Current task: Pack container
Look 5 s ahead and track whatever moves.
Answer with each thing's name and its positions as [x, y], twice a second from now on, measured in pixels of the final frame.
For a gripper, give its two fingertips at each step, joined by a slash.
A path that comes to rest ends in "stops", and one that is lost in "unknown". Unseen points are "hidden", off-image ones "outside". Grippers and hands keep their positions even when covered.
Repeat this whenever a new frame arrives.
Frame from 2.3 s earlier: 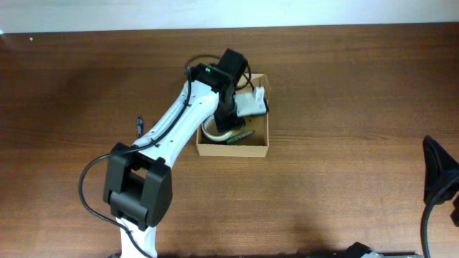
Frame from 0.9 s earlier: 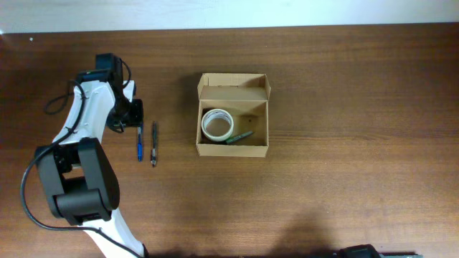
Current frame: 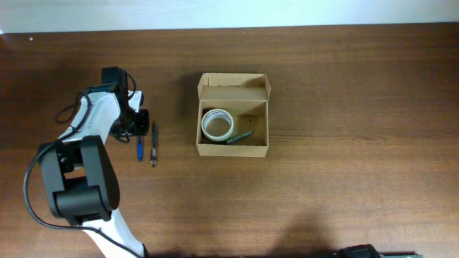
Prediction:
blue pen: [140, 140] [140, 140] [133, 115] [126, 90] hidden hidden [240, 136] stops
robot's left gripper: [134, 134]/[145, 133] [137, 141]/[146, 140] [140, 140]/[141, 140] [131, 103]/[131, 103] [211, 66]/[212, 66] [244, 124]/[244, 124] [241, 137]/[241, 138] [238, 130]/[241, 144] [203, 42]/[220, 55] [130, 106]/[146, 104] [151, 152]/[166, 150]

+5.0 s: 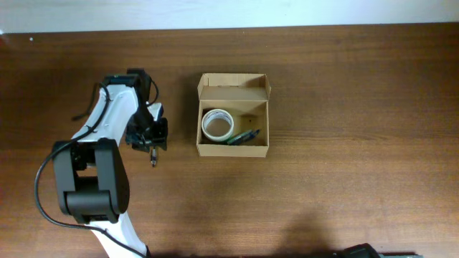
black pen: [153, 144] [153, 144] [153, 144] [152, 143] [159, 130] [194, 90] [211, 109] [228, 128] [242, 142] stops
robot's left gripper: [151, 152]/[166, 150] [148, 143]/[162, 142] [149, 146]/[162, 146] [154, 144]/[154, 144] [149, 120]/[150, 120] [228, 86]/[228, 86] [246, 134]/[246, 135] [241, 136]/[241, 136] [241, 129]/[243, 137] [209, 14]/[222, 26] [98, 55]/[110, 55]
robot's right gripper: outside outside outside outside outside outside outside outside outside outside [411, 129]/outside

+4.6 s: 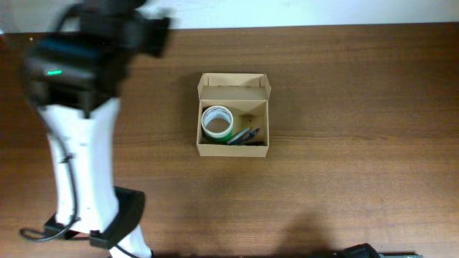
cardboard box with hinged lid: [233, 117] [233, 117] [233, 117] [233, 117] [233, 117] [233, 117] [233, 117] [234, 117] [235, 114] [234, 105] [232, 106]
robot's left gripper: [139, 12]/[153, 17] [95, 56]/[111, 55] [114, 72]/[114, 72] [152, 75]/[152, 75] [178, 47]/[178, 47] [191, 74]/[191, 74] [193, 77]/[193, 77] [211, 87]/[211, 87] [216, 87]/[216, 87] [219, 78]/[219, 78] [220, 73]/[220, 72]
robot's right gripper: outside [352, 104]/[405, 103] [321, 106]/[326, 107] [310, 103]/[310, 103] [288, 67]/[288, 67] [280, 99]/[280, 99] [283, 112]/[283, 112] [275, 114]/[275, 114] [266, 112]/[266, 112] [265, 98]/[265, 98] [262, 72]/[262, 72]

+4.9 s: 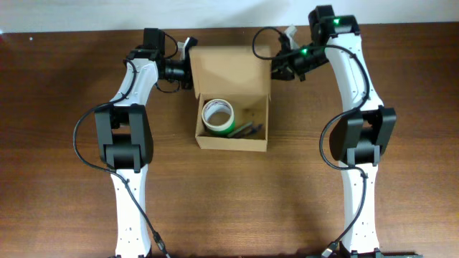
cardboard box with hinged lid: [232, 100] [234, 123] [236, 125] stops
robot's left gripper: [219, 74]/[219, 73] [222, 70]/[222, 70] [214, 90]/[214, 90] [148, 29]/[157, 34] [54, 71]/[113, 90] [30, 108]/[109, 131] outside/[45, 153] outside outside outside outside
robot's right gripper: [262, 76]/[262, 76] [264, 77]/[264, 77] [278, 72]/[279, 72] [249, 100]/[249, 100] [256, 139]/[256, 139] [261, 143]/[261, 143] [342, 86]/[358, 82] outside outside outside outside

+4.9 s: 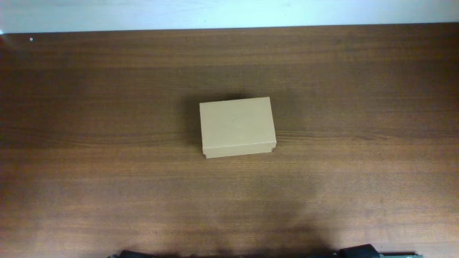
robot's left gripper: outside outside outside outside outside outside outside outside [10, 231]/[76, 217] [113, 153]/[158, 156] [113, 155]/[154, 154]
robot's right gripper: outside outside outside [432, 153]/outside [379, 141]/[411, 156] [365, 143]/[397, 157] [358, 147]/[390, 162] stops

